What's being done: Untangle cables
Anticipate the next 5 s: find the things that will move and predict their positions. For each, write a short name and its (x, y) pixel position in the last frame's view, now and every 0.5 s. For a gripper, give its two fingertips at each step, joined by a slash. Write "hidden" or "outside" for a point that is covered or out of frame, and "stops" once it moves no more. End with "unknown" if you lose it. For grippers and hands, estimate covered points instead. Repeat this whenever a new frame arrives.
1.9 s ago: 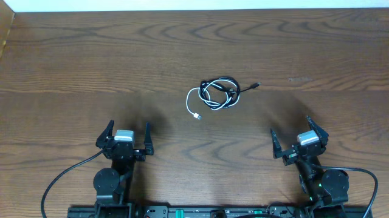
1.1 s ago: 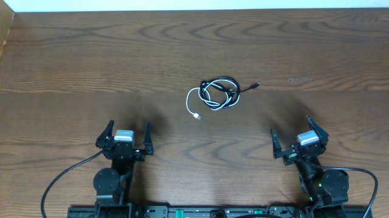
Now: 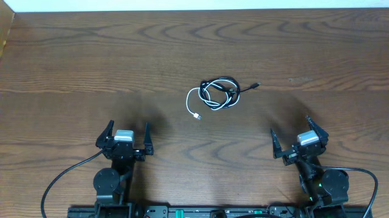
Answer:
robot's left gripper: (115, 122)/(147, 125) (115, 122)/(147, 125) (115, 122)/(147, 125) (115, 122)/(147, 125) (115, 122)/(147, 125) (114, 122)/(147, 125) (114, 122)/(147, 125) (115, 119)/(148, 123) (128, 96)/(159, 105) (139, 78)/(168, 86) (153, 70)/(177, 75)
robot's right gripper: (272, 129)/(305, 118) (272, 129)/(305, 118) (272, 129)/(305, 118) (272, 129)/(305, 118) (272, 129)/(305, 118) (272, 129)/(305, 118) (270, 129)/(302, 119) (269, 133)/(299, 122) (271, 132)/(302, 121) (264, 115)/(293, 106) (255, 99)/(280, 91)

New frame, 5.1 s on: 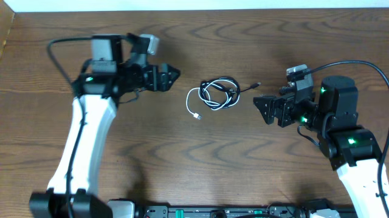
white USB cable: (213, 97) (213, 97) (213, 98) (213, 99) (219, 90) (220, 103) (221, 107) (223, 104) (241, 107) (250, 108) (256, 109)
black USB cable: (224, 91) (224, 91) (224, 92) (225, 92) (226, 87) (228, 102) (228, 107) (230, 101) (249, 105) (258, 107) (263, 107)
robot's left gripper: (160, 68)/(181, 73) (191, 76)/(206, 76) (196, 85)/(205, 84) (204, 85)/(205, 85) (222, 80)/(222, 80) (224, 87)/(225, 87) (223, 90)/(223, 90) (224, 91)/(225, 90) (205, 82)/(206, 81) (191, 81)/(192, 80) (234, 92)/(242, 93)
robot's right gripper: (255, 99)/(277, 92) (259, 95)/(277, 93) (262, 95)/(276, 94) (263, 91)/(273, 91) (246, 80)/(255, 80) (242, 91)/(253, 93) (243, 104)/(257, 102) (237, 98)/(251, 98) (272, 109)/(286, 115) (275, 111)/(293, 119) (286, 96)/(305, 106)

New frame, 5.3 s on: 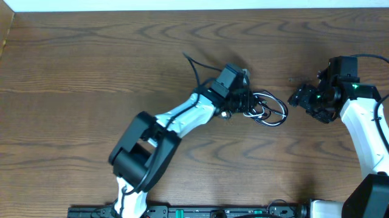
white USB cable: (260, 110) (260, 111) (261, 113) (259, 111) (256, 110) (254, 108) (253, 101) (249, 89) (243, 73) stops
black USB cable: (266, 108) (265, 109) (264, 110) (262, 110) (261, 110) (260, 110) (255, 106) (251, 94) (244, 76) (243, 79) (241, 81)
robot's left gripper: (248, 104)/(256, 104) (241, 109)/(246, 109) (245, 107)/(246, 107) (243, 89)/(243, 90) (234, 90)/(236, 90) (232, 89)/(236, 90) (226, 85)/(231, 85) (234, 85)/(242, 88) (242, 89)/(246, 98) (254, 83)/(262, 95) (257, 76)/(258, 77)
robot's right gripper: (290, 99)/(310, 111) (291, 100)/(311, 111) (289, 98)/(308, 108) (274, 90)/(285, 92) (270, 107)/(280, 108) (271, 112)/(276, 111) (267, 110)/(267, 110) (255, 87)/(255, 87) (249, 66)/(249, 66) (242, 62)/(242, 62) (243, 60)/(243, 60)

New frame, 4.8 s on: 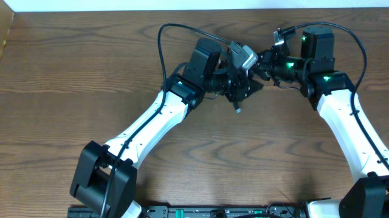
white USB cable: (244, 73) (244, 77) (243, 81) (238, 80) (233, 79) (276, 103) (249, 117) (240, 116) stops
black USB cable: (242, 80) (240, 82) (239, 85) (236, 82) (232, 77) (276, 106) (255, 117) (241, 117) (235, 117) (234, 118) (234, 120)
robot's left gripper: (254, 75)/(262, 85) (254, 79)/(254, 80) (245, 79)/(246, 80) (244, 76)/(244, 76) (199, 56)/(200, 56) (179, 58)/(179, 58) (187, 61)/(188, 60) (195, 63)/(196, 64) (229, 91)/(232, 91) (224, 100)/(231, 100) (221, 107)/(229, 107)
robot's right gripper: (242, 61)/(242, 61) (253, 59)/(258, 64) (254, 69)/(263, 77) (234, 74)/(242, 79) (253, 83)/(253, 83) (294, 96)/(294, 96) (254, 94)/(265, 97) (260, 75)/(282, 82) (280, 78)/(302, 88) stops

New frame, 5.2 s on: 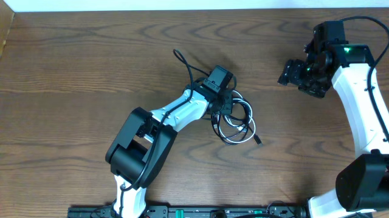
white USB cable: (238, 117) (240, 122) (247, 127) (250, 119) (246, 107) (240, 99) (234, 92) (244, 93) (266, 101) stops
black USB cable: (233, 121) (237, 126) (243, 131) (245, 122) (241, 111) (235, 102) (229, 94) (239, 93) (260, 97) stops
robot's left gripper: (222, 107)/(229, 108) (227, 110)/(228, 110) (241, 114)/(241, 114) (242, 108)/(243, 108) (248, 101)/(248, 102) (244, 85)/(245, 86) (231, 71)/(231, 71) (233, 61)/(234, 61) (206, 35)/(207, 35) (221, 66)/(222, 65) (245, 87)/(254, 88)
robot's right gripper: (280, 80)/(303, 89) (280, 82)/(303, 90) (272, 84)/(294, 90) (263, 82)/(283, 87) (257, 75)/(275, 78) (254, 68)/(270, 70) (249, 74)/(263, 73) (238, 81)/(254, 83) (268, 96)/(279, 101) (269, 95)/(280, 99) (297, 86)/(311, 95)

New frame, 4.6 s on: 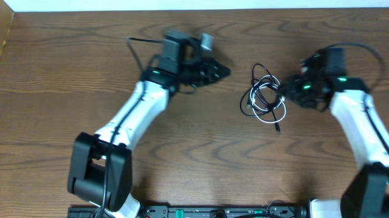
white USB cable: (267, 98) (267, 98) (266, 99) (256, 103) (246, 107) (241, 109) (241, 109) (240, 108) (237, 101) (237, 97) (235, 97)
black USB cable: (262, 97) (262, 97) (260, 98) (251, 102) (241, 107) (236, 109) (236, 109) (235, 108) (233, 99) (233, 94) (230, 96)
robot's left gripper: (229, 73)/(231, 72) (249, 85)/(259, 86) (262, 86)/(272, 87) (253, 93)/(263, 94) (237, 103)/(246, 105) (226, 89)/(235, 91) (225, 97)/(234, 99) (225, 104)/(231, 105) (233, 97)/(234, 97) (239, 83)/(239, 83) (241, 82)/(241, 82)
robot's right gripper: (281, 87)/(292, 93) (297, 86)/(311, 95) (297, 89)/(311, 98) (297, 90)/(311, 99) (296, 90)/(312, 100) (296, 92)/(312, 101) (296, 92)/(312, 102) (296, 93)/(312, 102) (291, 87)/(305, 94) (269, 86)/(281, 90) (244, 88)/(254, 91)

